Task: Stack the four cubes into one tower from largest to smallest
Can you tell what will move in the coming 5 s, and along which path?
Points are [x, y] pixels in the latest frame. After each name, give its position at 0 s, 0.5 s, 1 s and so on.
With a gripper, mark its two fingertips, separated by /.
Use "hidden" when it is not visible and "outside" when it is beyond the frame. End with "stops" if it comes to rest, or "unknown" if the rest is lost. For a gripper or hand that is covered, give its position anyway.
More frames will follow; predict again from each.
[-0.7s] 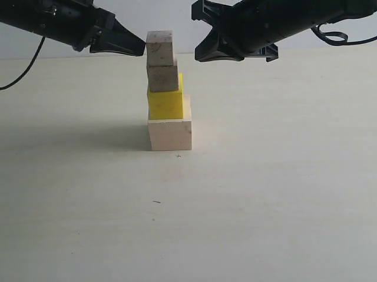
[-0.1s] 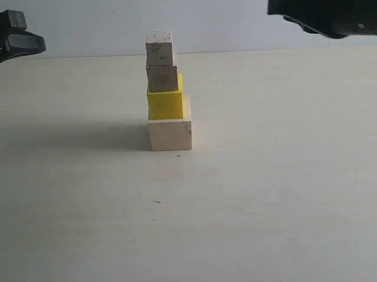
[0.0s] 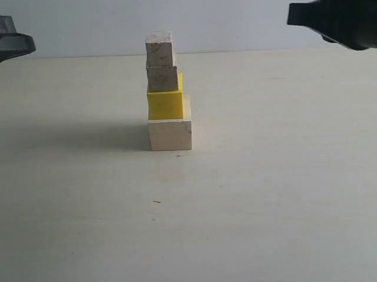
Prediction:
robot's left gripper: [32, 43]/[33, 43] outside outside outside outside outside outside outside stops
robot's right gripper: [305, 14]/[306, 14] outside outside outside outside outside outside outside outside outside outside

